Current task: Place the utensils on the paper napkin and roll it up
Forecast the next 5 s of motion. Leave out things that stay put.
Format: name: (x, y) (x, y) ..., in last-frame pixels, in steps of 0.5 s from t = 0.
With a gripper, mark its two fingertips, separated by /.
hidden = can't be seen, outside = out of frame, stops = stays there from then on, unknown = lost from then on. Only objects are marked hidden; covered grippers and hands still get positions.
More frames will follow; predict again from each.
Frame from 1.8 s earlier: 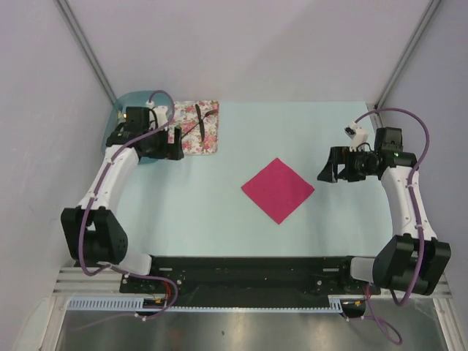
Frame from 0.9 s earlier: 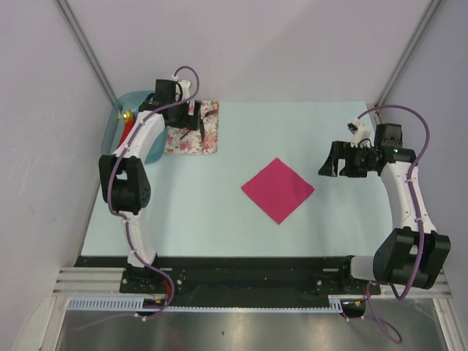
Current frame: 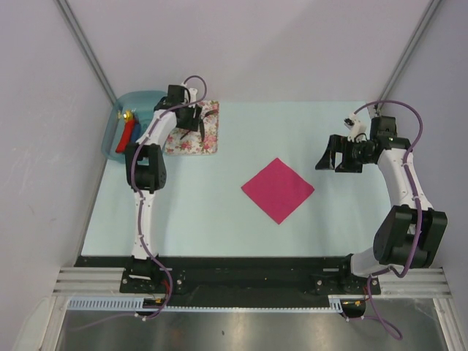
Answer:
dark metal fork: (200, 124) (200, 124) (197, 118) (196, 99) (191, 77) (184, 113) (185, 120) (196, 122) (198, 129) (196, 138) (199, 130)
dark metal knife: (200, 123) (200, 123) (199, 122) (197, 122) (197, 122) (198, 123) (199, 125) (196, 128) (198, 135) (199, 143) (198, 148)
robot's left gripper: (182, 127)/(197, 130) (184, 133)/(196, 136) (191, 136)/(191, 136) (192, 125)/(192, 125) (196, 96)/(196, 96) (181, 129)/(181, 129) (179, 136)/(179, 136) (179, 136)/(179, 136) (188, 145)/(188, 145) (184, 156)/(184, 156) (183, 154)/(183, 154)
robot's right gripper: (317, 167)/(335, 170) (317, 165)/(335, 167) (321, 162)/(339, 165) (321, 148)/(338, 150) (321, 102)/(337, 103) (321, 109)/(337, 111) (322, 114)/(339, 118) (326, 117)/(343, 121) (331, 118)/(348, 123) (330, 123)/(346, 128) (329, 126)/(344, 131)

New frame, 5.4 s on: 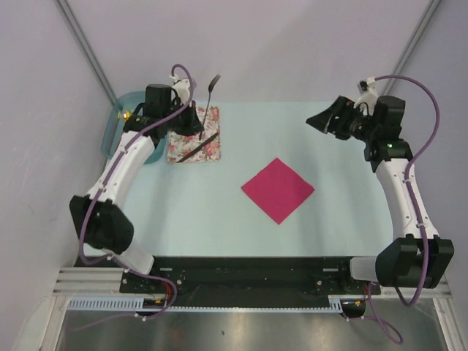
dark metal fork: (208, 105) (253, 115) (264, 125) (266, 127) (271, 130) (293, 144) (291, 170) (286, 172) (281, 169) stops
robot's left gripper: (204, 128)/(204, 128) (250, 137)/(250, 137) (261, 149)/(261, 149) (262, 149)/(262, 149) (264, 152)/(264, 152) (200, 130)/(219, 128) (164, 128)/(186, 129) (172, 152)/(193, 154) (174, 147)/(194, 150) stops
robot's right gripper: (308, 120)/(321, 125) (278, 108)/(289, 112) (268, 112)/(278, 116) (264, 118)/(271, 121) (266, 118)/(266, 118) (294, 137)/(294, 137) (289, 162)/(289, 162) (283, 169)/(283, 169) (276, 165)/(276, 165) stops

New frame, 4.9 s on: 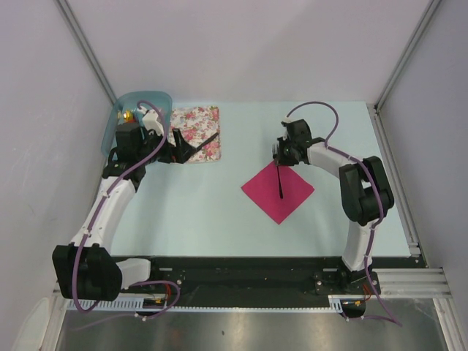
dark metal knife: (198, 148) (198, 148) (198, 148) (198, 148) (198, 148) (198, 148) (198, 148) (198, 148) (198, 147) (198, 145) (201, 138)
robot's left gripper: (175, 147)/(195, 149) (175, 146)/(195, 149) (175, 146)/(195, 148) (174, 146)/(194, 148) (173, 128)/(194, 131) (181, 121)/(196, 126) (202, 141)/(209, 146) (200, 144)/(206, 148) (202, 144)/(202, 145) (202, 142)/(202, 142) (203, 131)/(203, 131)
robot's right gripper: (277, 164)/(277, 164) (279, 165)/(279, 165) (279, 166)/(279, 166) (279, 167)/(281, 167) (277, 159)/(288, 161) (295, 139)/(314, 137) (299, 148)/(319, 146) (297, 149)/(316, 146) (297, 149)/(317, 147) (295, 146)/(313, 145) (290, 143)/(307, 143)

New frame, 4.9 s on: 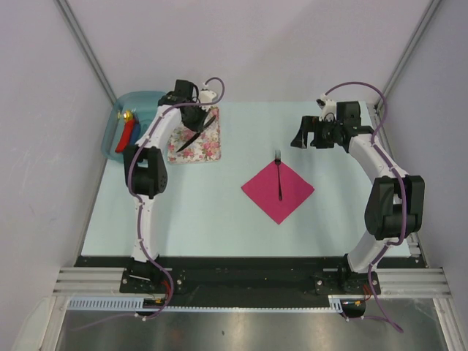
dark metal knife: (197, 135) (210, 148) (241, 171) (247, 174) (243, 162) (252, 109) (242, 104) (242, 103) (242, 111) (243, 122) (244, 132)
robot's left gripper: (201, 131)/(201, 131) (215, 143)/(215, 143) (238, 177)/(238, 177) (244, 181)/(244, 181) (242, 161)/(243, 176) (208, 101)/(220, 104) (222, 91)/(227, 90) (236, 95)/(237, 93) (238, 92)/(238, 92) (239, 113)/(239, 113) (241, 124)/(241, 124)
robot's right gripper: (292, 144)/(310, 144) (281, 142)/(294, 145) (269, 157)/(276, 159) (253, 186)/(256, 186) (256, 179)/(256, 179) (262, 128)/(262, 128) (250, 122)/(250, 122) (247, 125)/(247, 125) (251, 124)/(260, 123) (251, 131)/(274, 113) (252, 138)/(262, 134)

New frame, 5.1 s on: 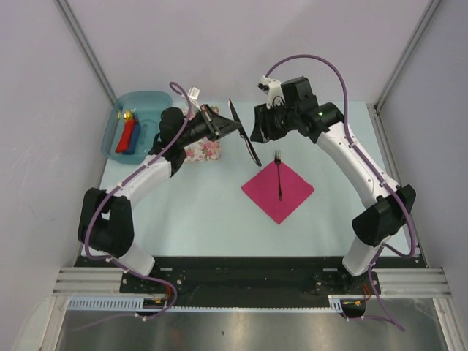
dark metal knife: (244, 133) (246, 136) (248, 140) (248, 140) (248, 140) (248, 140) (248, 141) (248, 142) (249, 142) (250, 143) (270, 163)
robot's left gripper: (241, 124)/(241, 124) (243, 128)/(243, 128) (245, 131)/(245, 131) (245, 132)/(245, 132) (245, 131)/(245, 131) (245, 132)/(245, 132) (245, 133)/(245, 133) (245, 134)/(245, 134) (245, 133)/(245, 133) (243, 135)/(248, 129) (198, 129)/(211, 121)
robot's right gripper: (251, 139)/(260, 135) (244, 144)/(253, 140) (245, 144)/(252, 141) (245, 149)/(254, 145) (245, 150)/(254, 147) (246, 149)/(254, 146) (248, 148)/(253, 146) (248, 148)/(253, 146) (247, 148)/(253, 146) (251, 147)/(251, 147) (272, 167)/(272, 167)

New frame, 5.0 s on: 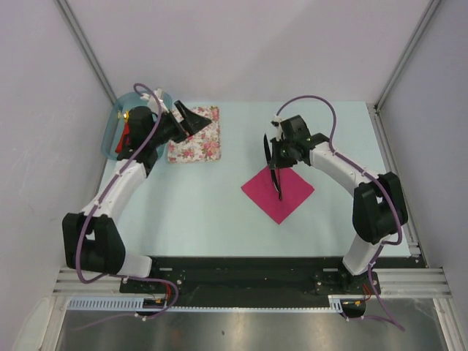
dark metal knife: (271, 164) (274, 169) (273, 170) (273, 172) (272, 173) stops
robot's left gripper: (198, 129)/(211, 121) (179, 127)/(199, 125) (179, 128)/(199, 126) (179, 130)/(199, 128) (180, 130)/(199, 128) (180, 130)/(200, 128) (180, 131)/(200, 129) (182, 131)/(201, 129) (187, 125)/(207, 129) (253, 178)/(256, 199) (278, 216)/(275, 225)
robot's right gripper: (272, 167)/(272, 167) (275, 172)/(275, 172) (274, 173)/(274, 173) (273, 176)/(273, 176) (274, 176)/(274, 176) (275, 177)/(275, 177) (275, 178)/(275, 178) (273, 178)/(276, 178) (270, 172)/(276, 173) (295, 160)/(302, 163) (300, 174)/(306, 177)

